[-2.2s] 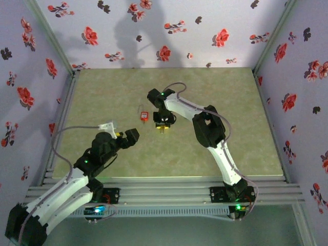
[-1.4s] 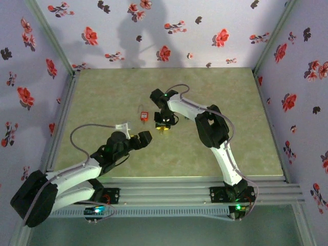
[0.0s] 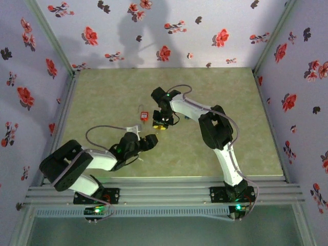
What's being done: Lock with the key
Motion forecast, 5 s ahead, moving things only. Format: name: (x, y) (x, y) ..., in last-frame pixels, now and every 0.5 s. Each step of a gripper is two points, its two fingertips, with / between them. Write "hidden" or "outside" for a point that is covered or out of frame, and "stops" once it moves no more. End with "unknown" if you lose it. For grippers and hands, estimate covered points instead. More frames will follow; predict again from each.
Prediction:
brass padlock with key: (158, 130) (159, 130) (158, 131) (157, 131) (157, 131) (156, 131) (155, 131) (155, 131) (158, 132) (164, 133) (169, 132)
robot's left gripper: (149, 140)/(157, 137) (153, 135)/(160, 133) (155, 136)/(160, 134) (155, 135)/(159, 133) (154, 134)/(157, 132) (155, 133)/(156, 133) (155, 133)/(155, 133) (154, 134)/(155, 133) (156, 135)/(157, 135) (162, 139)/(162, 139) (168, 135)/(168, 134)
robot's right gripper: (157, 127)/(161, 128) (156, 127)/(160, 128) (156, 128)/(160, 129) (155, 129)/(159, 130) (154, 129)/(157, 131) (153, 130)/(157, 131) (153, 129)/(157, 131) (154, 125)/(163, 128) (173, 113)/(186, 122) (175, 109)/(184, 117) (174, 130)/(180, 130)

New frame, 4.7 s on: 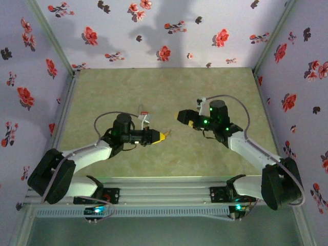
brass padlock with key: (167, 134) (170, 130) (172, 130) (174, 132) (175, 132) (176, 132) (176, 133) (177, 133) stops
robot's left gripper: (165, 137)/(165, 137) (168, 133)/(168, 133) (171, 134)/(171, 133) (174, 135)/(174, 134) (175, 135)/(175, 135) (175, 135)/(175, 135) (175, 135)/(175, 135) (175, 135)/(175, 135) (176, 136)/(176, 135) (176, 137)/(176, 137) (176, 138)/(177, 138)
robot's right gripper: (176, 116)/(184, 120) (175, 133)/(182, 132) (174, 133)/(179, 130) (173, 132)/(178, 130) (171, 132)/(175, 129) (174, 133)/(177, 130) (175, 135)/(178, 133) (175, 134)/(178, 132) (176, 133)/(178, 132) stops

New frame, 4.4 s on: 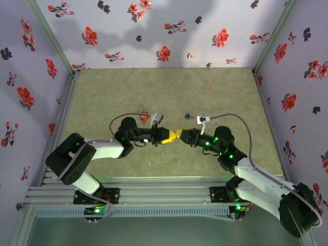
robot's right gripper: (178, 131)/(180, 130) (178, 131)/(180, 130) (177, 133)/(179, 132) (178, 133)/(178, 133) (178, 132)/(179, 132) (181, 130)/(182, 130) (183, 129)/(184, 129) stops

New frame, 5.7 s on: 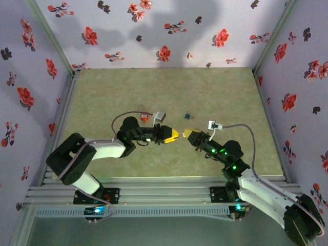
robot's right gripper: (186, 130)/(186, 130) (186, 130)/(186, 130) (186, 130)/(186, 130) (185, 129)/(186, 129) (185, 129)/(185, 129) (185, 129)/(185, 129) (184, 129)/(185, 129) (183, 128)/(184, 128) (184, 129)/(185, 129) (183, 135)/(186, 135) (193, 132)/(198, 133)

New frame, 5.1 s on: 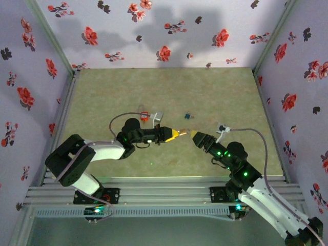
robot's right gripper: (193, 131)/(198, 133) (190, 129)/(193, 131) (190, 128)/(192, 129) (189, 127)/(191, 128) (188, 127)/(190, 128) (187, 127)/(189, 127) (188, 127)/(189, 127) stops

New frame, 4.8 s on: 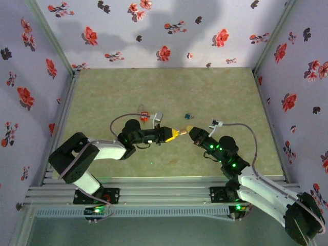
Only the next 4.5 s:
robot's left gripper: (179, 133)/(179, 133) (179, 133)/(179, 133) (178, 134)/(178, 134) (179, 136)/(179, 135) (182, 137)/(182, 137) (182, 137)/(183, 137) (184, 134)/(184, 134) (182, 134)/(183, 134) (181, 134)/(184, 134) (182, 130)/(186, 130)
robot's right gripper: (189, 127)/(189, 127) (193, 127)/(193, 127) (200, 126)/(200, 126) (206, 126)/(206, 126) (208, 130)/(208, 130) (207, 135)/(207, 135) (205, 136)/(205, 136) (204, 137)/(204, 137) (203, 138)/(203, 138) (202, 139)/(202, 139)

